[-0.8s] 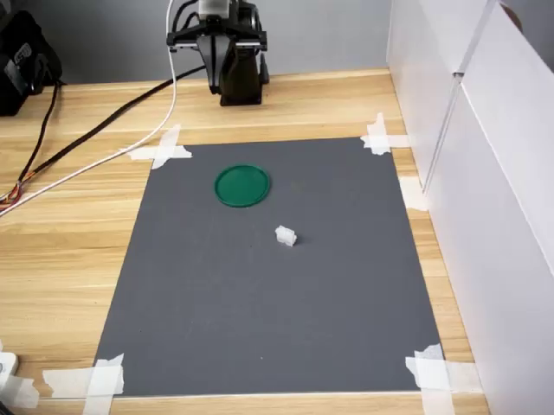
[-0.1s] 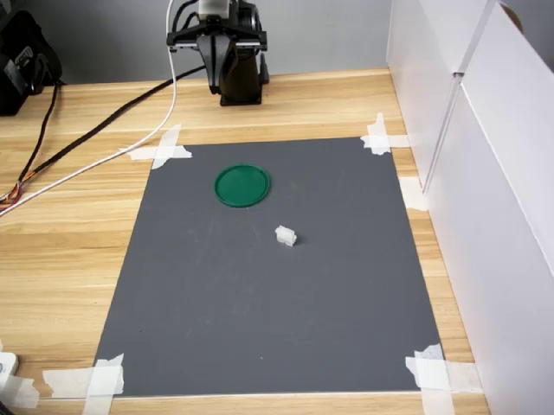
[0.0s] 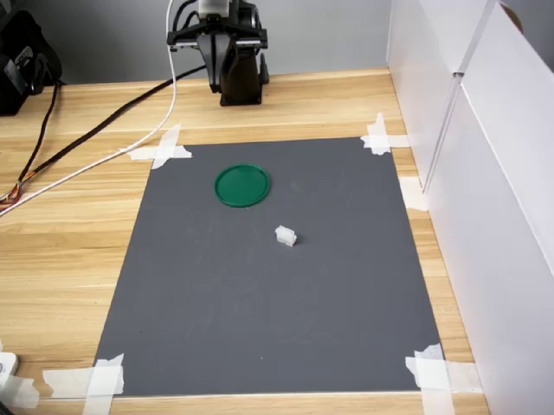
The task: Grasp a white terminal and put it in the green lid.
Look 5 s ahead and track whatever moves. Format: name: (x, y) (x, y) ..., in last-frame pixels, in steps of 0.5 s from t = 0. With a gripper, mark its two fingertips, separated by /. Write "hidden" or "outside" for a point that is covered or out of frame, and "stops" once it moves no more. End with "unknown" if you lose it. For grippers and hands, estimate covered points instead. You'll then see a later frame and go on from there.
gripper: (218, 90)/(218, 90) (216, 69)/(216, 69) (208, 90)/(208, 90) (218, 120)/(218, 120) (233, 137)/(233, 137) (281, 142)/(281, 142) (281, 158)/(281, 158) (293, 168)/(262, 189) (310, 158)/(276, 187) (316, 175)/(288, 207) (307, 197)/(283, 231)

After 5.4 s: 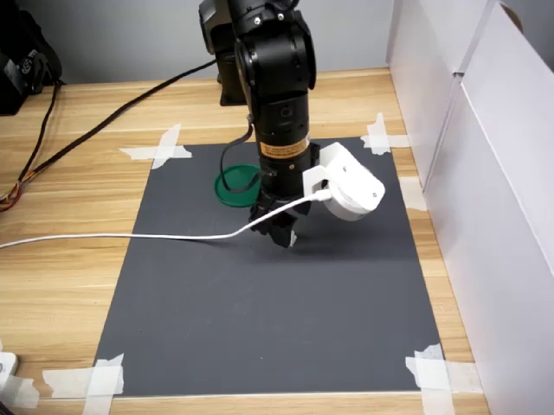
white terminal: (286, 236) (286, 236) (287, 234) (283, 203) (272, 163) (256, 167) (241, 171) (231, 175) (227, 178) stops
gripper: (303, 209)/(281, 244) (297, 218)/(278, 247) (289, 231)/(285, 237) (287, 204)/(282, 208) (265, 139)/(260, 143) (228, 148)/(223, 151) (233, 166)/(229, 169) (242, 162)/(223, 180) (245, 161)/(219, 175) (221, 129)/(221, 129) (205, 69)/(205, 69)

